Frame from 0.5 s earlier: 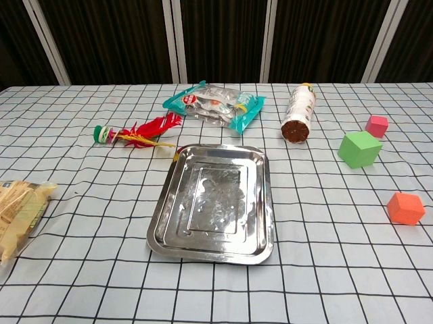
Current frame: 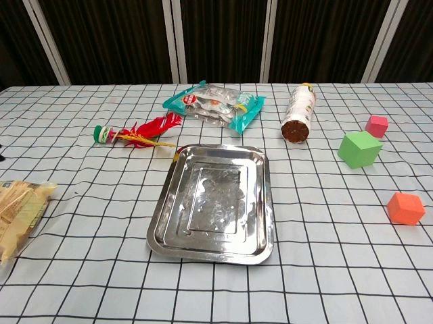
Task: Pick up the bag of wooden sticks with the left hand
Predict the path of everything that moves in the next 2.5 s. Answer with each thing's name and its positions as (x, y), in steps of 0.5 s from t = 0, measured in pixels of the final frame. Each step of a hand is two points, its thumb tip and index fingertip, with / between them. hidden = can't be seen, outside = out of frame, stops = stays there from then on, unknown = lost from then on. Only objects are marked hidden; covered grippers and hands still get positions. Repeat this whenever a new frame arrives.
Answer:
yellow bag of wooden sticks: (11, 219) (11, 219) (8, 220) (0, 216) (120, 164) (230, 187)
five-fingered robot hand: (0, 199)/(5, 159) (0, 223)/(30, 190) (0, 229)/(47, 199) (0, 226)/(28, 196) (93, 177)/(145, 140) (209, 187)/(258, 147)

